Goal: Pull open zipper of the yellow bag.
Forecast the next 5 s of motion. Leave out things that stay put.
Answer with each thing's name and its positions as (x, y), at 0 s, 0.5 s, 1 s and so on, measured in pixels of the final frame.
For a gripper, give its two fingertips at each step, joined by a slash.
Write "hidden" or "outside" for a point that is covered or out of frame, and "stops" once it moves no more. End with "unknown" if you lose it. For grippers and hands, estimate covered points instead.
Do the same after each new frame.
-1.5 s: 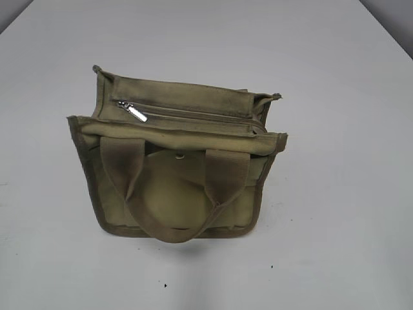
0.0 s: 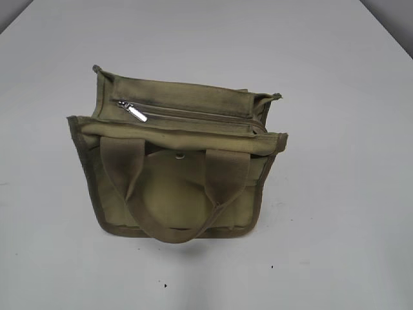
yellow canvas bag: (177, 157) (177, 157) (177, 157) (177, 157) (177, 157) (177, 157) (179, 157) (182, 158) (183, 158) stops
robot's left gripper: outside outside (44, 112)/(56, 94) (86, 91)/(97, 73) (113, 99)/(126, 84) (135, 93)/(146, 77) (142, 83)/(142, 82) (142, 85)/(143, 84) stops
robot's right gripper: outside outside (393, 124)/outside (287, 93)/(321, 58) (186, 85)/(214, 49) (154, 89)/(179, 55) (140, 105)/(158, 73) (136, 117)/(148, 93) (148, 116)/(148, 115) (176, 124)/(176, 124) (262, 127)/(262, 127)

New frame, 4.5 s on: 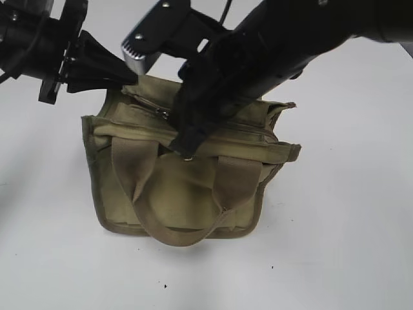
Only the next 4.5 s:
robot's left gripper: (144, 87)/(144, 86) (144, 85)/(145, 84) (144, 84)/(145, 83) (117, 88)/(137, 69) outside outside stops
robot's right gripper: (179, 124)/(179, 123) (266, 127)/(266, 127) (300, 140)/(300, 139) (307, 147)/(343, 124) outside outside stops

